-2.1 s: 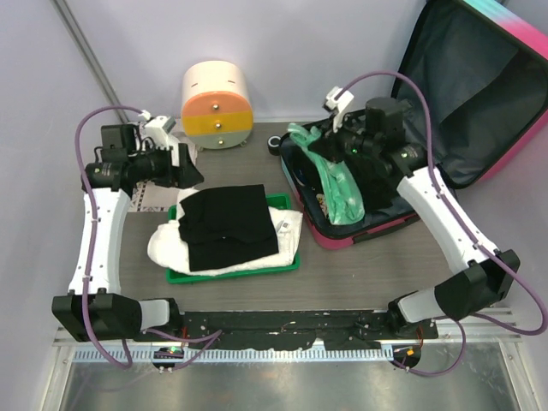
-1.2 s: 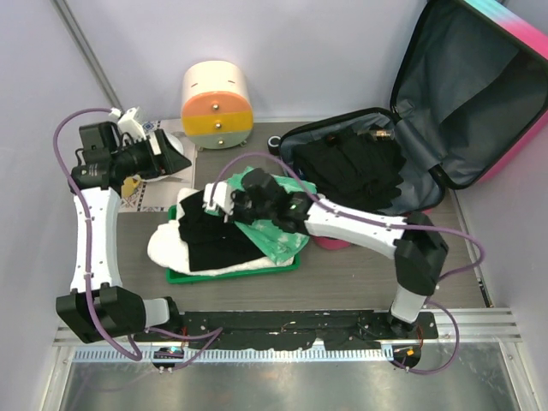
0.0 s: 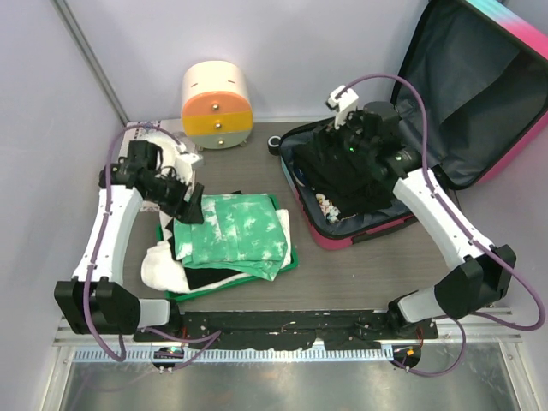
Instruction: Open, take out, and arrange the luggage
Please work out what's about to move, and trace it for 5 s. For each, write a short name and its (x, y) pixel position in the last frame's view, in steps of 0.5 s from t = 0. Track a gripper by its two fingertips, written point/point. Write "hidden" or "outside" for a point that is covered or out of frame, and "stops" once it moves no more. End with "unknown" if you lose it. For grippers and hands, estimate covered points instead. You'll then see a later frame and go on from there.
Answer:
robot's left gripper: (189, 211)/(204, 220) (199, 234)/(210, 245) (205, 200)/(219, 216) (208, 196)/(224, 211) (209, 197)/(225, 212) (210, 198)/(226, 212) (210, 198)/(226, 212) (217, 183)/(233, 195) (231, 165)/(246, 177) (239, 164)/(254, 177) (239, 164)/(254, 177)
robot's right gripper: (308, 148)/(329, 130) (348, 168)/(370, 163) (352, 164)/(373, 160) (312, 160)/(332, 148) (310, 175)/(330, 161) (308, 179)/(326, 164) (314, 186)/(331, 168) (329, 170)/(330, 169) (344, 160)/(346, 158) (343, 152)/(343, 152) (312, 164)/(331, 152)

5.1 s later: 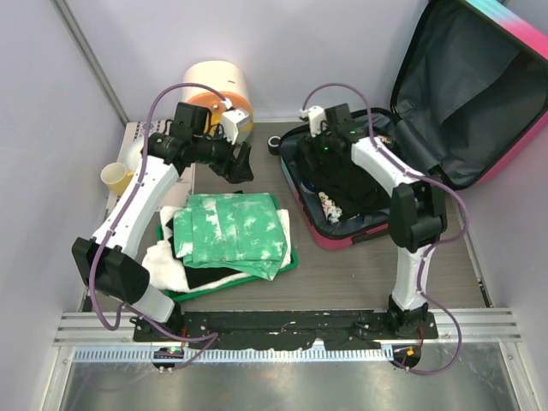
black shorts: (348, 173) (350, 172) (354, 169) (350, 172) (347, 175) (336, 180) (337, 180) (333, 184) (327, 180) (318, 171) (291, 152)
robot's left gripper: (239, 164)/(254, 177) (239, 165)/(254, 178) (242, 158)/(257, 172) (251, 154)/(264, 170) (275, 142)/(278, 171) (294, 153)/(288, 177) (290, 170)/(290, 170) (292, 164)/(291, 164) (290, 156)/(290, 157) (287, 152)/(287, 152) (243, 124)/(243, 124)
robot's right gripper: (308, 165)/(326, 152) (317, 161)/(318, 160) (328, 149)/(332, 146) (322, 154)/(323, 153) (310, 155)/(310, 154) (288, 172)/(288, 171) (296, 174)/(305, 155) (306, 195)/(322, 176) (306, 207)/(323, 189) (322, 190)/(323, 189) (304, 134)/(305, 133)

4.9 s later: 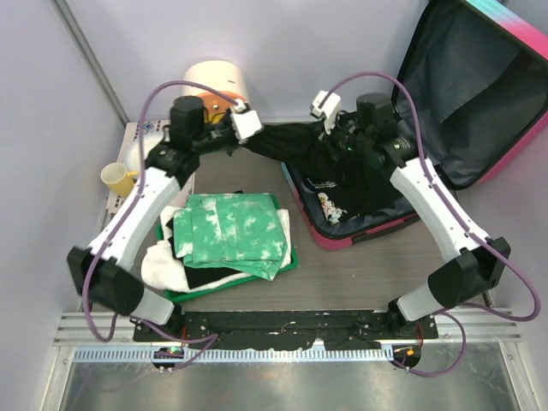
black shorts: (304, 149) (222, 169) (223, 208) (219, 218) (223, 231) stops
black floral-print shirt: (353, 177) (353, 177) (353, 177) (353, 177) (353, 177) (353, 177) (353, 177) (357, 169) (363, 164) (368, 164) (372, 164)
robot's left gripper: (257, 128)/(257, 129) (186, 147)/(186, 148) (189, 232)/(189, 232) (184, 226)/(187, 254) (182, 182)/(196, 212) (221, 180)/(235, 201) (243, 178)/(256, 198) (258, 160)/(270, 180) (303, 145)/(312, 168) (322, 157)/(329, 177) (334, 162)/(335, 162)
robot's right gripper: (316, 143)/(316, 142) (249, 155)/(249, 154) (251, 234)/(251, 233) (262, 256)/(257, 233) (286, 178)/(296, 157) (323, 202)/(344, 190) (322, 213)/(344, 202) (347, 186)/(347, 186) (365, 170)/(366, 170) (374, 164)/(375, 164) (392, 152)/(393, 152)

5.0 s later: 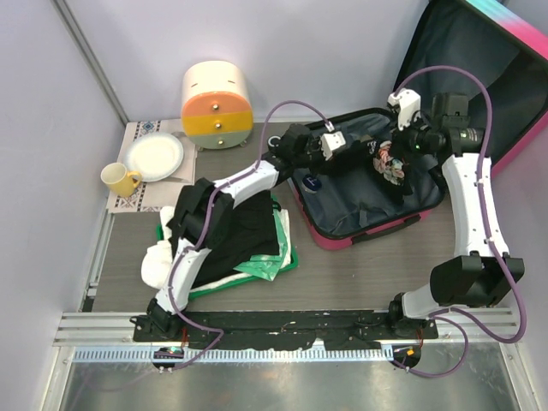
green tie-dye garment: (231, 234) (231, 234) (231, 234) (231, 234) (231, 234) (231, 234) (231, 234) (231, 234) (231, 234) (231, 234) (217, 235)
black floral-print shirt: (372, 164) (353, 139) (302, 132) (233, 128) (188, 143) (206, 188) (218, 230) (223, 231) (227, 229) (227, 229) (208, 236)
robot's left gripper: (334, 162)/(334, 163) (310, 103)/(311, 103) (244, 92)/(244, 92) (176, 88)/(176, 88) (115, 103)/(116, 104) (128, 147)/(129, 147) (152, 207)/(153, 207) (170, 196)/(171, 196) (170, 158)/(194, 184) (230, 212)/(243, 237) (211, 232)/(214, 261)
robot's right gripper: (392, 152)/(392, 152) (404, 109)/(405, 108) (340, 79)/(341, 78) (285, 77)/(285, 76) (239, 96)/(240, 95) (257, 134)/(257, 133) (265, 181)/(265, 180) (258, 176)/(259, 175) (265, 163)/(283, 150) (320, 150)/(340, 142) (317, 160)/(335, 153)

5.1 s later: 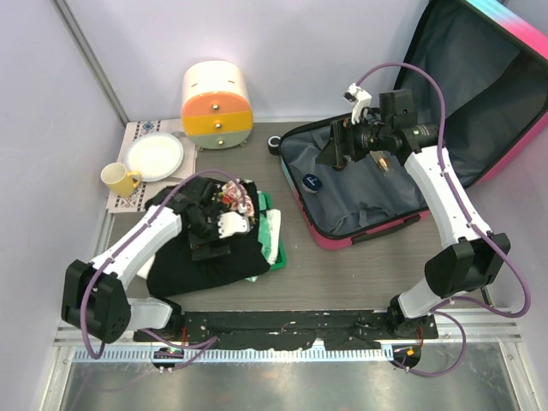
green tie-dye garment: (216, 235) (178, 233) (150, 235) stops
black floral-print shirt: (205, 236) (165, 233) (132, 233) (127, 234) stops
green plastic tray: (215, 244) (177, 239) (148, 240) stops
white towel: (206, 246) (168, 241) (139, 241) stops
robot's left gripper: (206, 230)/(209, 259) (164, 232)/(165, 261) (132, 233)/(132, 261) (109, 206)/(108, 238) (148, 139)/(167, 168) (199, 142)/(222, 143) (204, 135)/(228, 133) (217, 149)/(234, 143) (223, 154)/(240, 148) (229, 146)/(238, 142) (211, 143)/(220, 138)
robot's right gripper: (317, 161)/(335, 153) (315, 171)/(332, 165) (315, 173)/(330, 167) (315, 173)/(331, 167) (318, 162)/(335, 154) (337, 155)/(365, 145) (344, 154)/(372, 143) (343, 166)/(369, 155) (359, 173)/(384, 169) (369, 172)/(392, 172) (371, 165)/(394, 165)

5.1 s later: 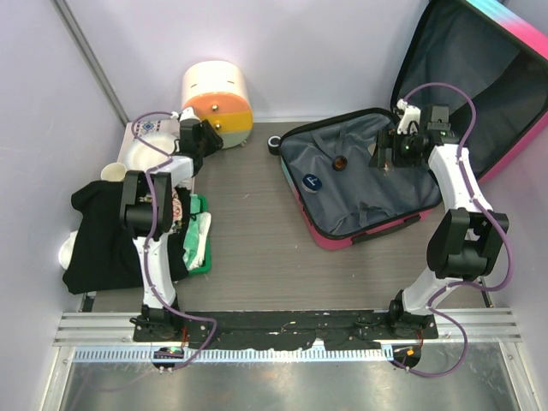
small gold-capped bottle: (379, 158) (379, 158) (379, 158) (379, 158) (379, 158) (379, 158) (379, 158) (379, 158) (382, 158) (366, 155) (344, 151)
robot's left gripper: (212, 144)/(221, 139) (216, 139)/(224, 135) (218, 141)/(225, 137) (220, 147)/(224, 145) (220, 160)/(224, 157) (213, 163)/(231, 153) (217, 139)/(241, 138) (218, 134)/(242, 140) (212, 120)/(237, 135) (226, 121)/(244, 146) (287, 152)/(285, 183)
robot's right gripper: (371, 165)/(394, 164) (371, 165)/(394, 164) (371, 166)/(395, 165) (372, 164)/(395, 164) (371, 162)/(394, 162) (373, 155)/(397, 154) (380, 152)/(400, 147) (377, 162)/(393, 158) (378, 165)/(387, 162) (375, 151)/(384, 149) (328, 166)/(334, 166)

